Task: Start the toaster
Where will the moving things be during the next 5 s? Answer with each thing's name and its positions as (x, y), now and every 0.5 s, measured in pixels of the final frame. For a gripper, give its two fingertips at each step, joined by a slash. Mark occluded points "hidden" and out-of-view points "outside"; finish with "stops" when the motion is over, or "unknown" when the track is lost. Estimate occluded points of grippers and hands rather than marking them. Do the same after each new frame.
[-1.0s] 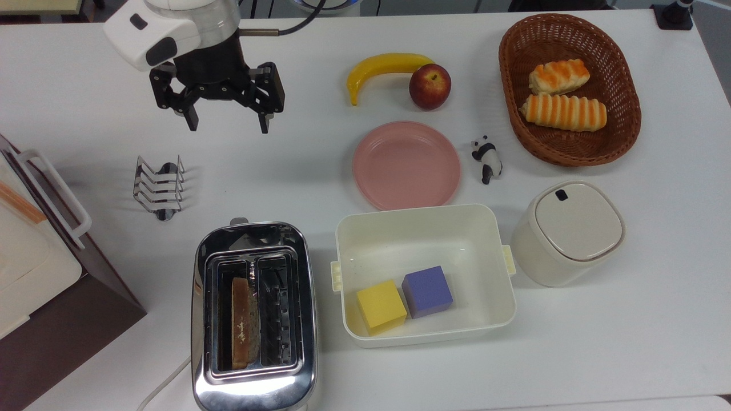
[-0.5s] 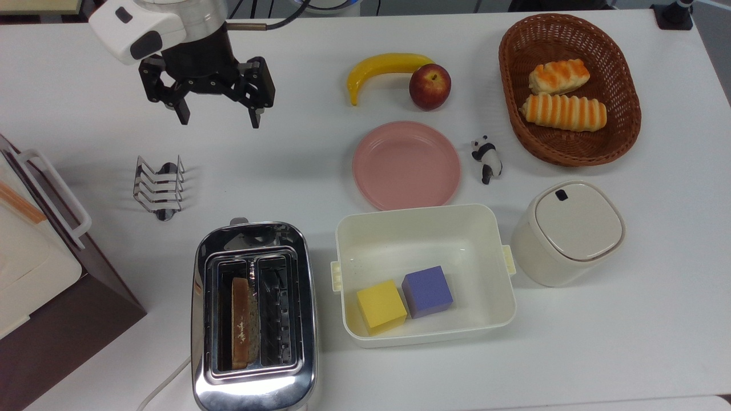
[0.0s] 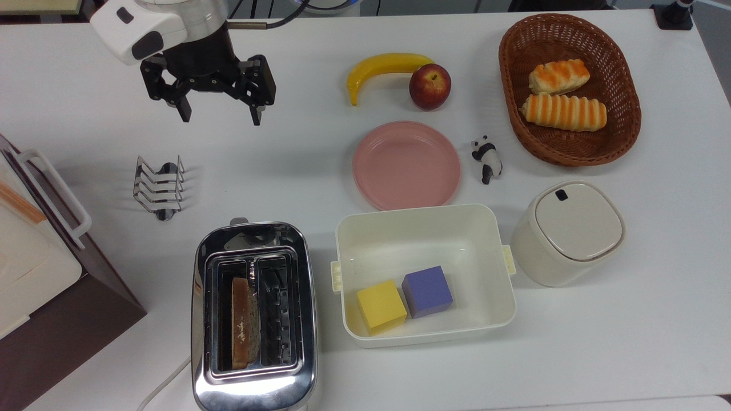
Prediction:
gripper: (191, 118)/(255, 121) (191, 118)/(255, 121) (191, 121)/(255, 119) (205, 125)/(244, 124) (226, 123)/(227, 123) (218, 123)/(219, 123) (210, 152)/(211, 152) (220, 194)/(221, 194) (226, 226)/(227, 226) (234, 234)/(234, 234) (240, 241)/(241, 241)

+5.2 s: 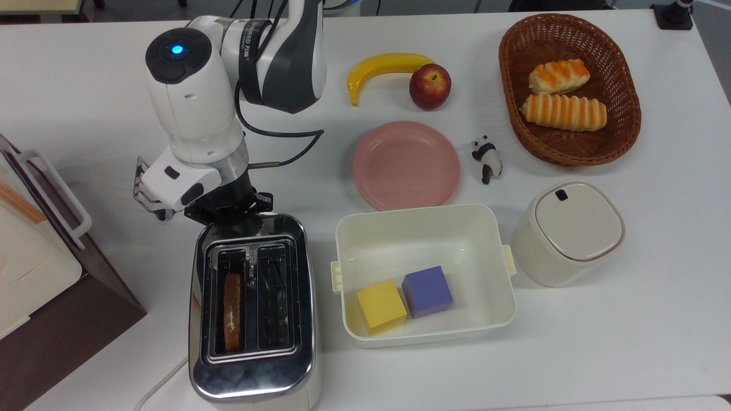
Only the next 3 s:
gripper: (241, 241)/(241, 241) (240, 241)/(241, 241) (238, 244)/(240, 243) (233, 243)/(240, 243) (203, 220)/(224, 219) (190, 168)/(230, 166) (173, 141)/(239, 137)

